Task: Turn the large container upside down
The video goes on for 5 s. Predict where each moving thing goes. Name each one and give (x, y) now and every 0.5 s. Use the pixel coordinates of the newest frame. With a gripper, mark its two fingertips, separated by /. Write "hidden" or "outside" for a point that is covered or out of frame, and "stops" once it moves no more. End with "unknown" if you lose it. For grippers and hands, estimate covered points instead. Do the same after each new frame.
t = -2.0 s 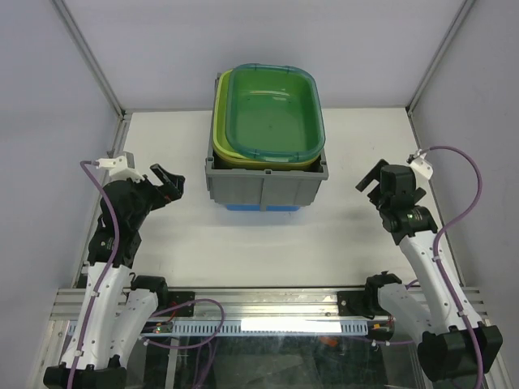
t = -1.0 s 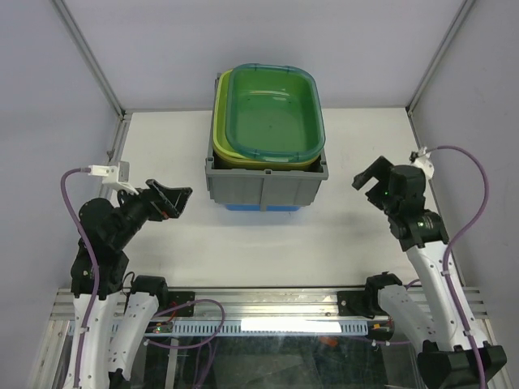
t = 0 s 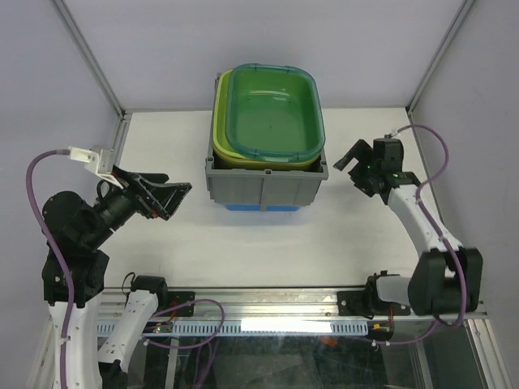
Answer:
translucent teal tub: (274, 113) (239, 116) (189, 114) (186, 116) (185, 115) (185, 115) (184, 116) (180, 120) (197, 106) (261, 69) (338, 129)
lime green tub: (266, 118) (230, 120) (188, 116) (186, 118) (185, 118) (185, 118) (184, 119) (179, 127) (184, 127) stops
olive slotted basket: (266, 126) (230, 127) (191, 124) (188, 125) (187, 124) (187, 124) (187, 125) stops
large gray crate: (267, 144) (227, 146) (192, 142) (187, 142) (187, 142) (187, 142) (186, 143) (183, 148) (187, 150) stops
blue tray: (263, 164) (247, 160) (227, 159) stops
robot's left gripper: (167, 174)/(190, 181) (162, 162)/(184, 169) (165, 158)/(187, 164) (166, 125)/(192, 128) (207, 118)/(236, 131) (202, 122)/(227, 134) (207, 130)/(223, 137) (219, 124)/(220, 125) (234, 101)/(236, 102) (273, 55)/(276, 56) (327, 66)/(329, 67)
robot's right gripper: (335, 165)/(354, 182) (278, 183)/(296, 198) (264, 185)/(285, 198) (302, 165)/(327, 178) (304, 183)/(329, 194) (306, 188)/(332, 199) (307, 190)/(332, 201) (306, 193)/(332, 204) (308, 196)/(332, 208) (316, 195)/(341, 207) (421, 159)/(444, 182)

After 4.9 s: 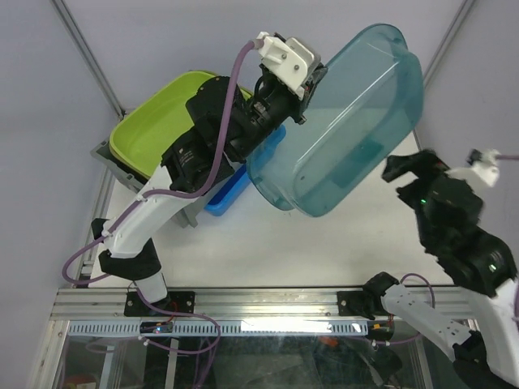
translucent teal tub: (338, 123) (337, 154) (340, 163) (353, 183) (356, 189) (356, 189) (376, 163) (387, 152) (392, 151) (397, 150) (397, 150)
robot's left gripper: (323, 64)/(325, 66) (338, 110)/(339, 111) (326, 125)/(327, 124) (323, 148)/(342, 139) (319, 134)/(346, 132) (274, 121)/(304, 129) (272, 199)/(297, 214) (274, 207)/(299, 224) (246, 166)/(277, 179) (212, 136)/(251, 141) (197, 111)/(227, 113)
robot's right gripper: (390, 156)/(415, 177) (439, 170)/(461, 194) (421, 168)/(445, 190) (396, 173)/(422, 192) (360, 193)/(388, 209) (315, 218)/(340, 232) (348, 188)/(368, 206) (349, 156)/(370, 173) (341, 143)/(361, 156) (309, 141)/(332, 151) (328, 161)/(354, 170)

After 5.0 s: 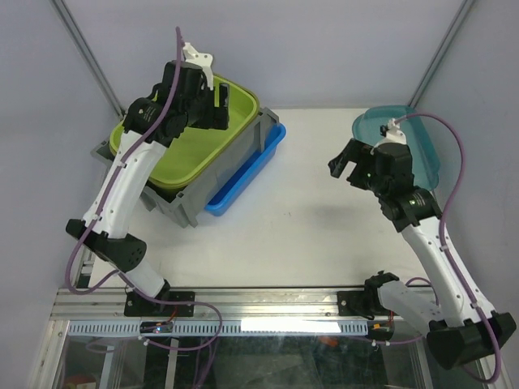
lime green tub: (184, 127) (187, 128) (184, 128) (184, 128) (184, 128) (184, 128) (184, 128) (184, 128) (190, 124) (212, 111) (232, 77)
robot's left gripper: (202, 116)/(228, 118) (215, 135)/(233, 140) (217, 136)/(235, 142) (221, 138)/(232, 142) (226, 139)/(230, 140) (221, 130)/(237, 136) (225, 136)/(233, 139) (229, 139)/(232, 140) (228, 121)/(230, 122) (217, 84)/(219, 85) (227, 39)/(229, 41)
robot's right gripper: (331, 163)/(357, 172) (335, 177)/(362, 186) (334, 179)/(361, 188) (333, 181)/(360, 190) (333, 181)/(360, 191) (332, 182)/(359, 191) (331, 182)/(357, 191) (331, 184)/(357, 193) (331, 184)/(357, 193) (332, 183)/(358, 193) (353, 170)/(381, 182)

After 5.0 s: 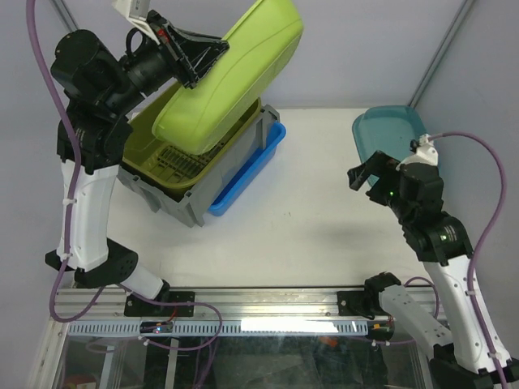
lime green tub: (229, 75) (295, 111) (317, 154) (323, 174) (325, 178) (324, 178) (319, 176) (326, 178) (324, 179) stops
robot's left gripper: (225, 40)/(227, 41) (289, 54)/(290, 55) (324, 132)/(325, 132) (329, 136)/(330, 136) (327, 143)/(328, 142) (314, 149)/(324, 140) (303, 147)/(315, 140) (303, 142)/(319, 138) (293, 139)/(311, 136) (309, 143)/(328, 146) (269, 144)/(298, 153)
robot's right gripper: (351, 171)/(378, 183) (388, 167)/(416, 183) (415, 175)/(443, 196) (418, 177)/(446, 198) (417, 177)/(444, 198) (399, 178)/(426, 197) (352, 193)/(377, 208) (332, 200)/(354, 215) (327, 198)/(348, 213) (341, 196)/(365, 209) (309, 203)/(334, 200)

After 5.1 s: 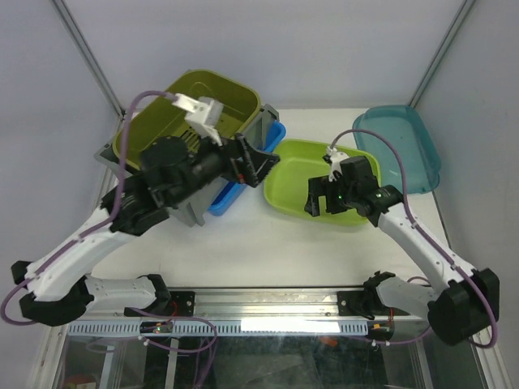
lime green tub: (322, 182) (322, 182) (341, 195) (339, 200) (313, 196) (296, 196) (307, 201) (305, 212) (301, 227) (301, 227) (303, 221)
robot's left gripper: (251, 146)/(279, 156) (240, 173)/(268, 182) (242, 174)/(270, 183) (242, 174)/(270, 183) (242, 169)/(270, 178) (241, 165)/(269, 174) (247, 167)/(275, 176) (255, 170)/(282, 181) (262, 176)/(289, 187) (257, 198)/(284, 210) (221, 178)/(248, 185)
robot's right gripper: (306, 208)/(330, 203) (303, 217)/(318, 209) (299, 217)/(312, 209) (301, 218)/(302, 218) (287, 186)/(288, 186) (299, 167)/(299, 168) (332, 172)/(330, 176) (342, 188)/(346, 201) (361, 176)/(378, 193) (299, 225)/(316, 228) (260, 281)/(284, 271)

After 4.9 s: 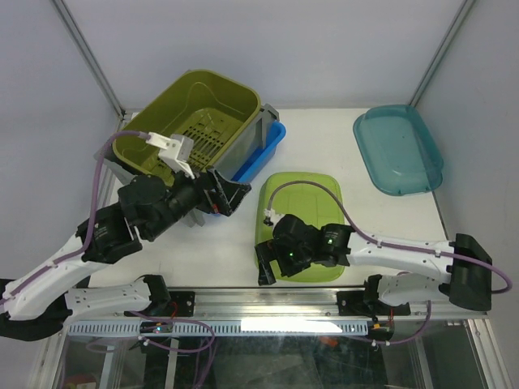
lime green tub: (301, 227) (319, 177) (316, 143) stops
olive slotted basket: (187, 129) (187, 129) (187, 129) (187, 129) (187, 129) (187, 129) (187, 129) (188, 130) (197, 115) (217, 97) (233, 116)
large gray crate: (190, 150) (190, 149) (190, 149) (190, 149) (190, 149) (190, 149) (190, 149) (191, 150) (197, 151) (204, 149) (204, 149)
robot's left gripper: (223, 178)/(251, 185) (226, 185)/(253, 191) (227, 184)/(255, 190) (225, 130)/(262, 133) (212, 123)/(244, 126) (218, 138)/(240, 143) (225, 142)/(234, 145) (231, 143)/(231, 143) (227, 116)/(228, 116) (226, 80)/(226, 80) (214, 52)/(215, 52)
robot's right gripper: (260, 281)/(283, 271) (285, 216)/(310, 218) (290, 171)/(313, 177) (307, 163)/(331, 168) (322, 178)/(348, 185) (320, 185)/(346, 191) (320, 186)/(345, 192) (319, 186)/(344, 193) (320, 185)/(345, 192) (326, 181)/(350, 190) (326, 182)/(350, 191)

